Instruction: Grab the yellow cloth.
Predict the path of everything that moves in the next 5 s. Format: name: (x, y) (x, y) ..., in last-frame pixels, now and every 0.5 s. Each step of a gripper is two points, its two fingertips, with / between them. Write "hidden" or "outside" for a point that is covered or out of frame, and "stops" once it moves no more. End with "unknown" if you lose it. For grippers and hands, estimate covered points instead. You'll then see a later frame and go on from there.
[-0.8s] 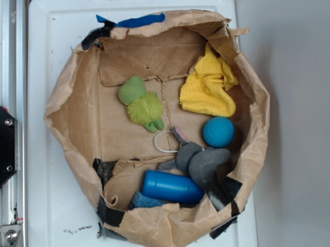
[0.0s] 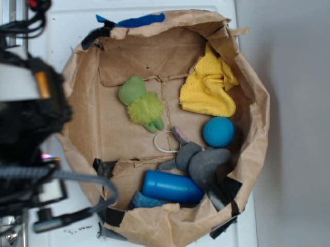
robot's right gripper: (40, 103)/(53, 184) (119, 109)/(134, 180) (119, 109)/(135, 180) (135, 105)/(150, 163) (145, 98)/(157, 149) (171, 84)/(186, 133) (190, 82)/(207, 129) (205, 82)/(222, 126) (216, 80)/(234, 123) stops

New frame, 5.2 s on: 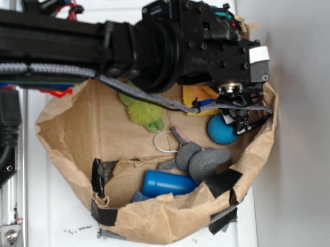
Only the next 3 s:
yellow cloth: (211, 86) (208, 89) (203, 93) (196, 100) (174, 108) (143, 118) (135, 119)
blue dimpled ball: (223, 128) (220, 122) (215, 123) (209, 132) (211, 132) (218, 133) (223, 134)
robot's right gripper: (218, 84)/(233, 120) (218, 91)/(227, 113) (217, 97)/(222, 110) (208, 109)/(212, 121) (189, 113)/(193, 128) (158, 131)/(161, 149) (157, 134)/(160, 152)

